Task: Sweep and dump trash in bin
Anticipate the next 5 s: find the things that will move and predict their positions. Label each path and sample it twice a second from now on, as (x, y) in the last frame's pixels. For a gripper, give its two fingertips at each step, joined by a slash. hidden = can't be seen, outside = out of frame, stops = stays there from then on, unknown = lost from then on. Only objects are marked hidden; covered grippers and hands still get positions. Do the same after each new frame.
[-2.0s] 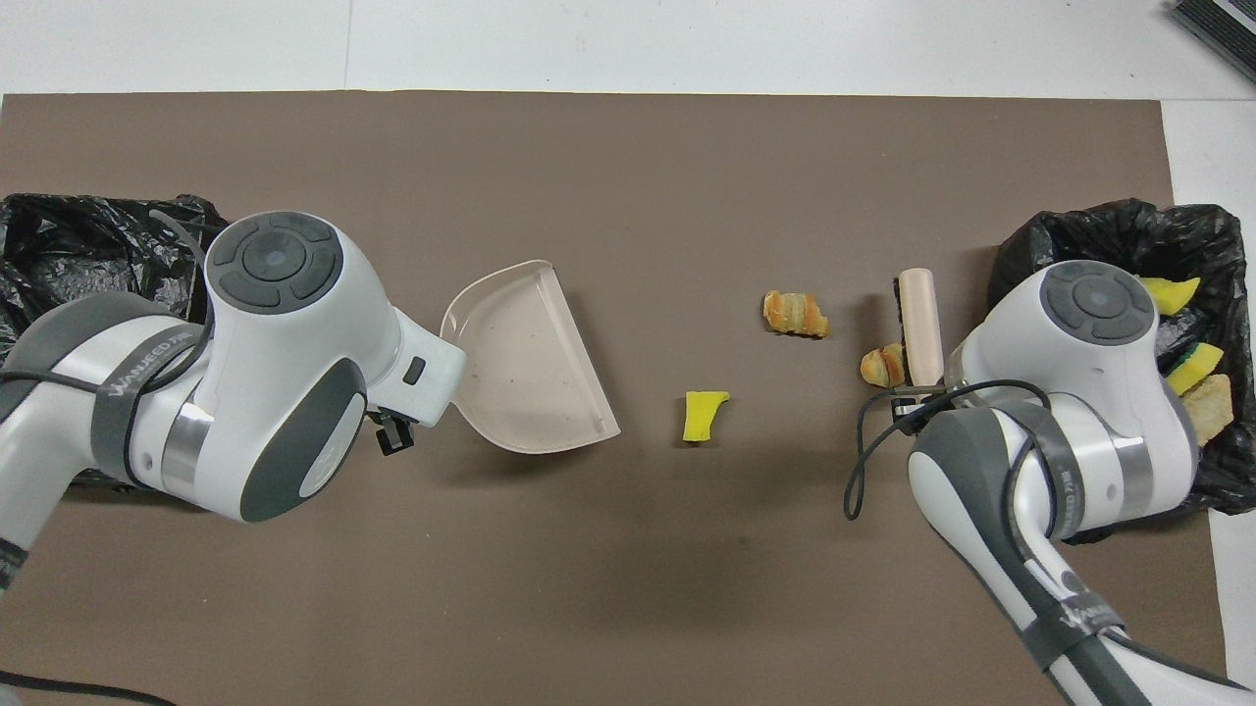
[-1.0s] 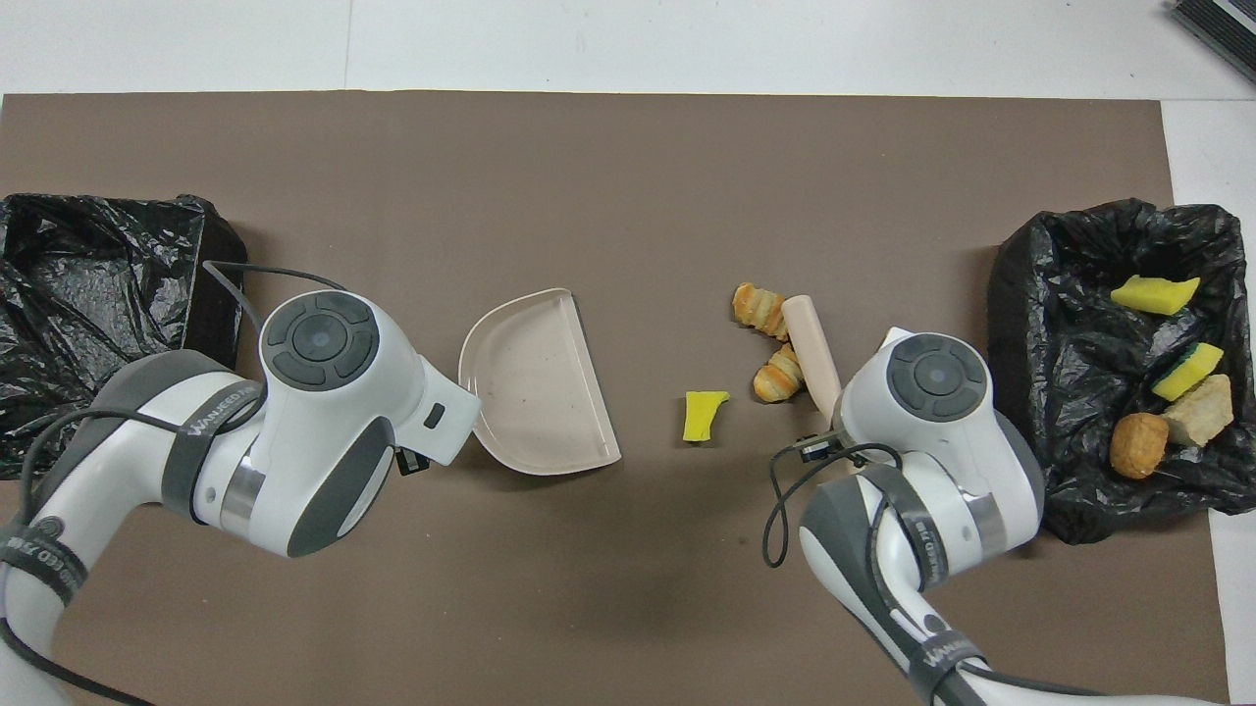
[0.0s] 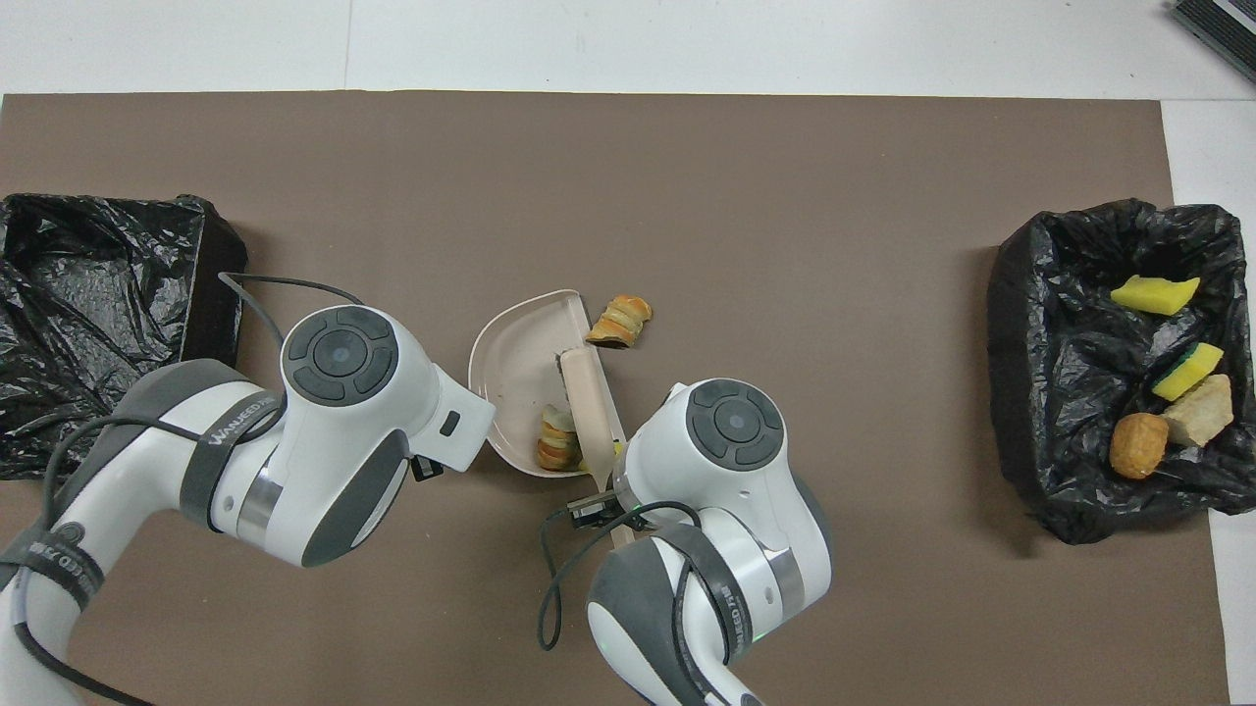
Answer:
beige dustpan: (526, 390) (525, 388) (523, 383) (522, 381) (522, 380) (520, 375) (484, 346) (391, 300) (216, 290) (128, 315) (16, 366)
beige hand brush: (608, 463) (667, 395) (686, 368) (594, 420) (578, 427) (658, 379) (665, 402) (634, 469) (573, 557) (575, 566) (579, 577)
small croissant: (620, 320) (620, 320) (596, 336) (534, 377) (521, 388) (527, 373) (490, 341) (395, 298) (225, 288) (126, 308) (3, 344)
small croissant: (557, 437) (567, 423) (564, 418) (539, 423) (534, 425) (541, 417) (510, 384) (425, 336) (264, 322) (162, 348) (27, 399)
yellow-green sponge piece: (589, 459) (608, 427) (606, 404) (568, 415) (562, 421) (577, 408) (544, 368) (456, 308) (294, 286) (191, 313) (61, 369)
robot's left gripper: (426, 435)/(419, 411) (426, 435)/(418, 412) (436, 444)/(424, 423) (438, 447)/(425, 426) (438, 447)/(425, 427) (443, 446)/(428, 428) (400, 415)/(380, 400) (244, 400)/(218, 389) (106, 410)/(79, 400) outside outside
robot's right gripper: (623, 513)/(603, 518) (706, 436)/(686, 441) (723, 381)/(705, 387) (628, 449)/(610, 459) (645, 433)/(627, 441) (713, 424)/(693, 430) (685, 481)/(663, 483) (596, 578)/(575, 580) (585, 607)/(564, 609) (613, 601)/(539, 607) (707, 498)/(622, 505)

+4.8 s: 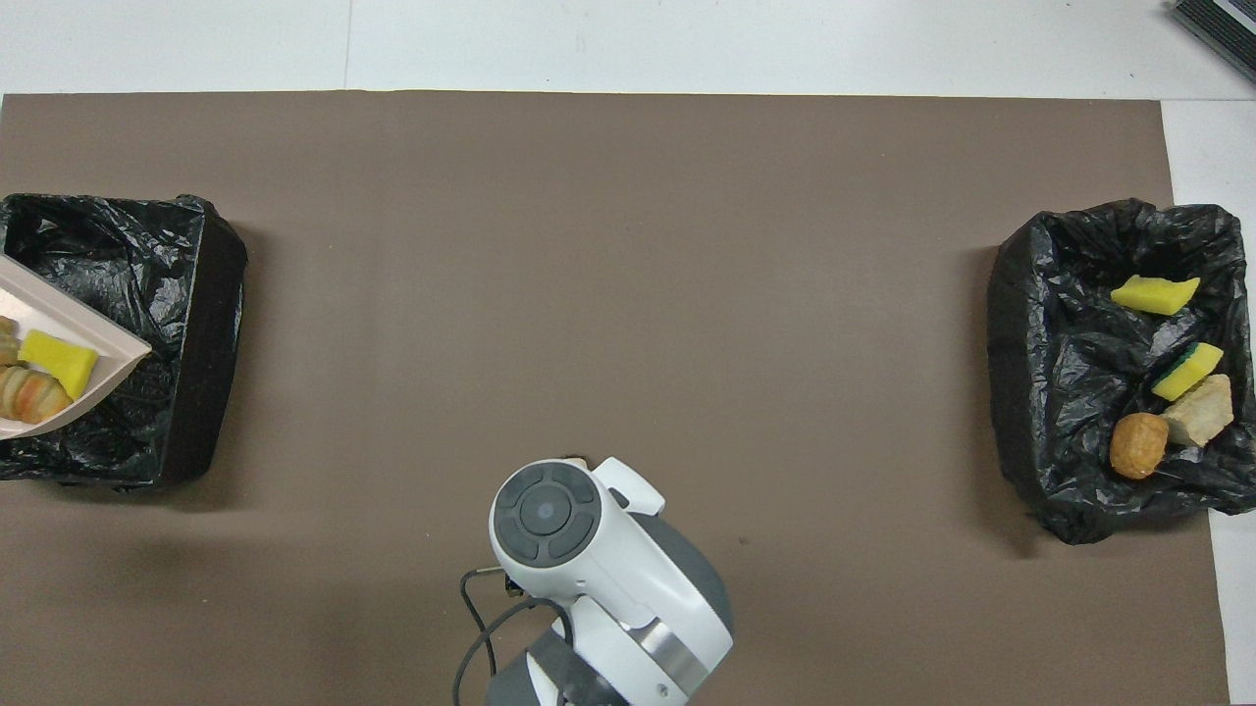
beige dustpan: (23, 361) (1, 376) (0, 373) (0, 373) (4, 364) (30, 317) (265, 231) (384, 197) (544, 207) (586, 221) (619, 270)
small croissant: (0, 343) (10, 345) (79, 325) (81, 325) (76, 329) hidden hidden hidden (76, 329) stops
small croissant: (29, 394) (22, 408) (55, 384) (63, 384) (84, 388) (84, 388) (84, 388) hidden (84, 388) stops
yellow-green sponge piece: (59, 361) (65, 386) (108, 373) (112, 376) (118, 386) (118, 386) (118, 386) hidden (118, 386) stops
robot's left gripper: outside outside outside outside outside outside (221, 348)/(187, 341) (391, 307)/(361, 307) (558, 314)/(533, 314) (593, 334)/(568, 332) (613, 372)/(589, 369)
robot's right gripper: (660, 544)/(578, 552) (820, 417)/(730, 427) (1004, 330)/(911, 345) (1145, 339)/(1042, 346) (1189, 345)/(1081, 350) stops

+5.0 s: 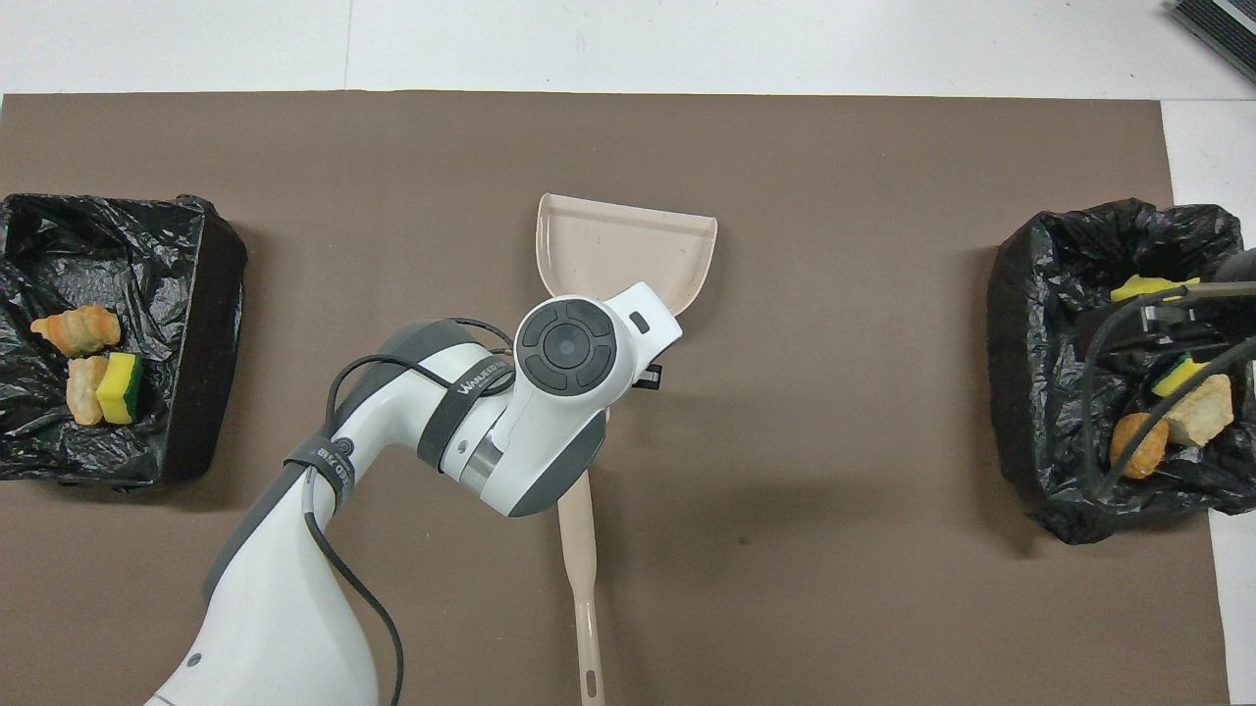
robot's left gripper: (615, 374)/(591, 370) (614, 354)/(551, 349) (456, 329)/(371, 337) (314, 340)/(220, 346) (208, 365)/(108, 366) (142, 365)/(34, 363) (77, 376)/outside (61, 381)/outside (67, 382)/outside (82, 382)/outside (91, 381)/outside

